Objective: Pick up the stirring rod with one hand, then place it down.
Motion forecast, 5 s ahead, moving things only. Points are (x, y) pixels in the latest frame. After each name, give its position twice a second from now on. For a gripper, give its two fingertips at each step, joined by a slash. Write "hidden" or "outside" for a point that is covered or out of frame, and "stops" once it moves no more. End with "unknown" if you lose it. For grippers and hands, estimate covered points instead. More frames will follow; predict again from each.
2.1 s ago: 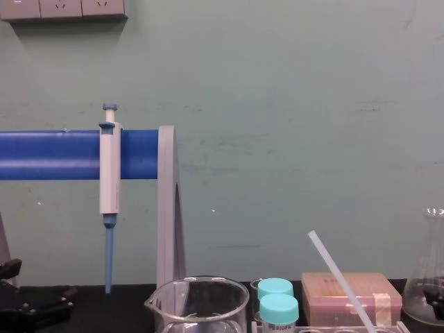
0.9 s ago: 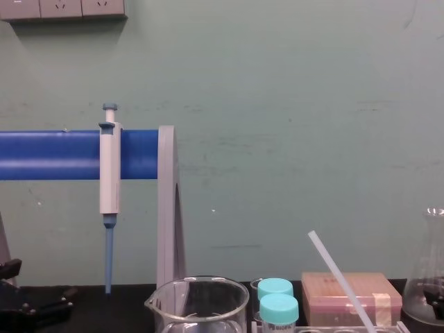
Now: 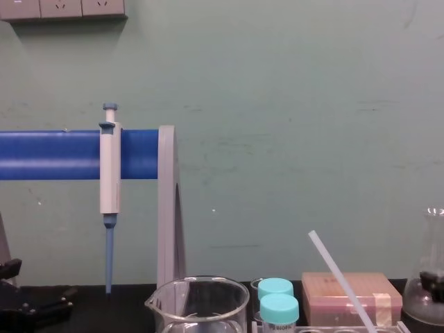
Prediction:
white translucent stirring rod: (360, 311) (360, 311) (360, 311) (360, 311) (360, 311) (361, 310) (365, 308) (370, 274) (382, 212) (400, 157) (414, 121)
right black gripper: (434, 293)/(423, 280) (404, 280)/(417, 261) (358, 296)/(390, 267) (330, 301)/(362, 270) (316, 295)/(348, 267) (322, 290)/(343, 271) (333, 284)/(339, 276) (342, 242)/(347, 237) (362, 173)/(366, 169) (384, 117)/(389, 113) (399, 81)/(404, 77)

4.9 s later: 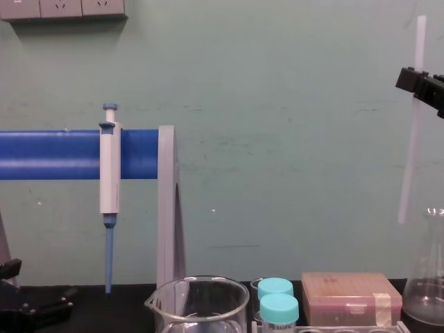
white translucent stirring rod: (415, 120) (411, 127) (413, 131) (413, 132) (412, 133) (411, 135) (410, 136) (409, 138) (403, 175) (396, 212) (389, 248)
right black gripper: (400, 79)/(405, 76) (395, 87)/(400, 83) (397, 90)/(402, 87) (397, 91)/(402, 87) (396, 92)/(401, 88) (395, 93)/(400, 89) (394, 95)/(399, 91) (393, 96)/(398, 93) (384, 136)/(389, 132) (376, 176)/(380, 171) (368, 216)/(372, 210)

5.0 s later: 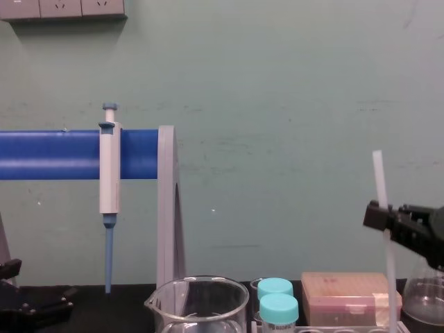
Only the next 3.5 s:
white translucent stirring rod: (389, 248) (387, 282) (386, 301) (382, 307) (361, 310) stops
right black gripper: (368, 216)/(372, 210) (365, 251)/(369, 244) (363, 271)/(367, 264) (361, 278)/(367, 269) (354, 281)/(367, 262) (363, 282)/(381, 257) (425, 296)/(421, 282) (438, 298)/(429, 287)

